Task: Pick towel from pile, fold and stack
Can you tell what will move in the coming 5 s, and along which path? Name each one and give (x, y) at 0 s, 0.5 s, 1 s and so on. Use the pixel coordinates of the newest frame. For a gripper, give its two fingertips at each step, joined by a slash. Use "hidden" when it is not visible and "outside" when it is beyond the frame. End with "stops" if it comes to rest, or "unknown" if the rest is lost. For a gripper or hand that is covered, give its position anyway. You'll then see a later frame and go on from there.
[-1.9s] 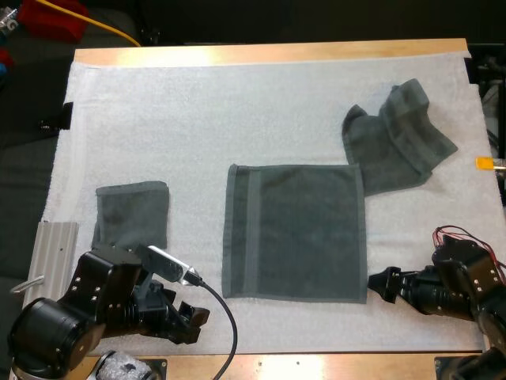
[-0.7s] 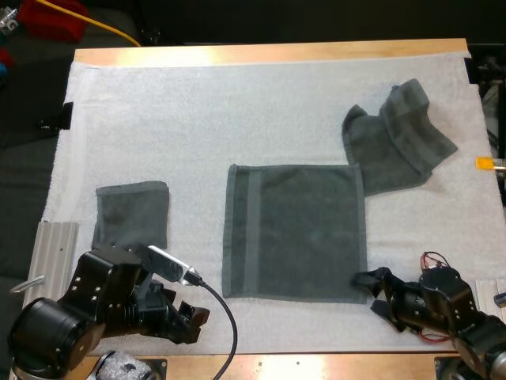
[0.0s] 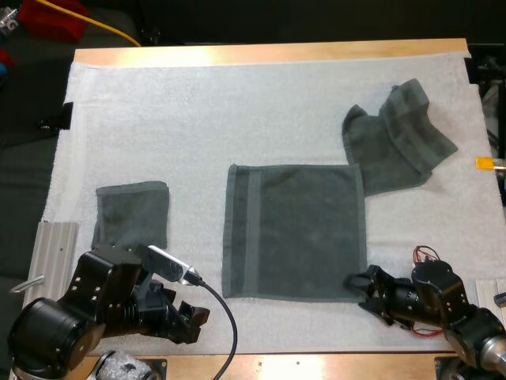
dark grey towel: (295, 233) (295, 233) (295, 233) (295, 233) (295, 233) (295, 233) (295, 233) (295, 233) (295, 233) (294, 236) (294, 243)
robot's left gripper: (176, 295)/(209, 304) (184, 272)/(216, 281) (202, 278)/(232, 280) (208, 277)/(230, 268) (215, 284)/(236, 271) (221, 293)/(241, 280) (228, 293)/(246, 279) (230, 290)/(245, 278) (237, 285)/(238, 284) (240, 294)/(241, 294) (238, 311)/(239, 311)
robot's right gripper: (350, 282)/(367, 293) (359, 287)/(359, 287) (359, 287)/(359, 287) (358, 287)/(359, 288) (358, 287)/(359, 288) (358, 287)/(359, 288) (358, 287)/(359, 288) (358, 287)/(359, 288) (358, 287)/(359, 288) (354, 273)/(355, 274) (364, 290)/(365, 290)

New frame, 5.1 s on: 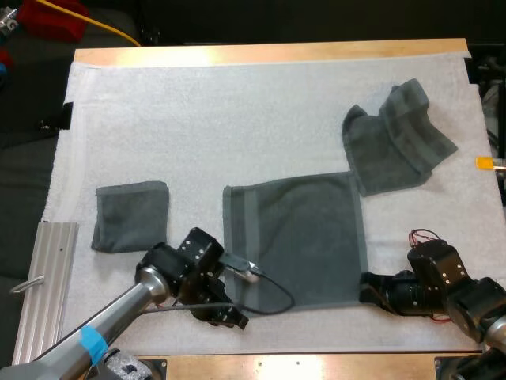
dark grey towel: (294, 245) (300, 260) (297, 246) (294, 234) (294, 229) (295, 224) stops
robot's left gripper: (239, 313)/(239, 314) (246, 326)/(247, 326) (247, 275)/(248, 275) (240, 246)/(240, 246) (241, 226)/(241, 226) (233, 209)/(233, 209) (224, 208)/(242, 204) (227, 210)/(249, 205) (221, 208)/(244, 205) (216, 221)/(240, 218) (214, 230)/(238, 227)
robot's right gripper: (367, 293)/(367, 293) (377, 306)/(377, 306) (357, 268)/(357, 268) (341, 236)/(341, 236) (345, 217)/(345, 217) (355, 202)/(355, 202) (351, 195)/(356, 200) (339, 180)/(356, 189) (343, 200)/(365, 204) (357, 209)/(386, 205) (396, 203)/(427, 198)

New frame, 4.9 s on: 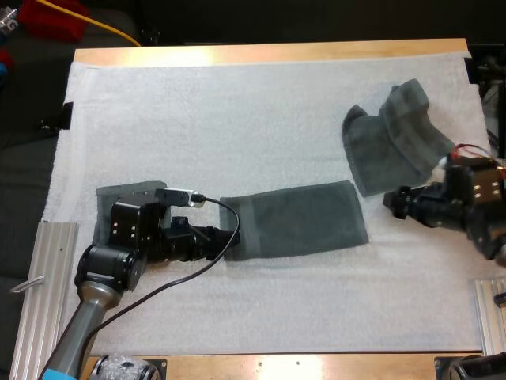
dark grey towel: (293, 221) (293, 221) (293, 221) (293, 221) (294, 222) (297, 224) (322, 228) (353, 234) (369, 236) (345, 237) (336, 235)
robot's left gripper: (214, 228)/(238, 225) (213, 236)/(238, 232) (213, 240)/(237, 235) (213, 240)/(237, 235) (214, 241)/(238, 236) (214, 241)/(238, 236) (214, 241)/(238, 236) (214, 241)/(238, 236) (217, 242)/(240, 237) stops
robot's right gripper: (391, 202)/(422, 198) (384, 211)/(409, 207) (369, 210)/(389, 208) (345, 217)/(364, 215) (346, 218)/(362, 218) (358, 225)/(359, 225) (374, 235)/(375, 235) (421, 234)/(423, 234) (430, 233)/(431, 232) (366, 233)/(367, 233) (328, 233)/(329, 232)

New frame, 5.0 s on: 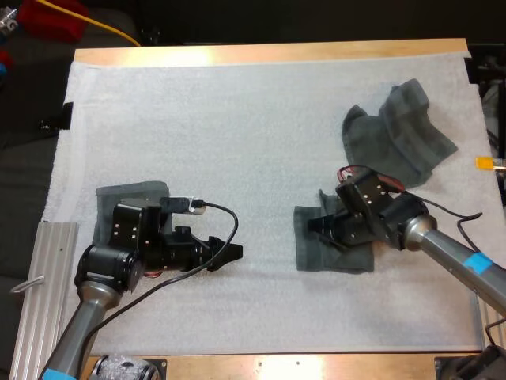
robot's left gripper: (220, 244)/(242, 239) (221, 244)/(243, 239) (221, 244)/(243, 239) (221, 244)/(243, 239) (221, 244)/(243, 239) (223, 243)/(244, 239) (225, 241)/(246, 238) (245, 251)/(268, 253) (253, 242)/(278, 240) (282, 250)/(306, 248) (293, 248)/(316, 240)
robot's right gripper: (328, 233)/(329, 232) (315, 236)/(325, 235) (293, 237)/(315, 234) (289, 244)/(311, 240) (299, 222)/(324, 214) (325, 240)/(356, 227) (345, 252)/(376, 236) (346, 246)/(377, 228) stops

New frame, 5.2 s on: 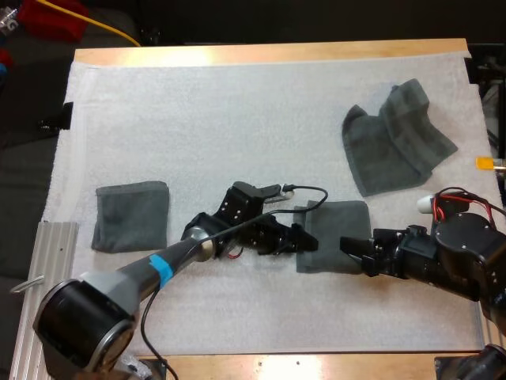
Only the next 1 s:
robot's left gripper: (301, 245)/(324, 236) (318, 248)/(341, 237) (332, 245)/(332, 245)

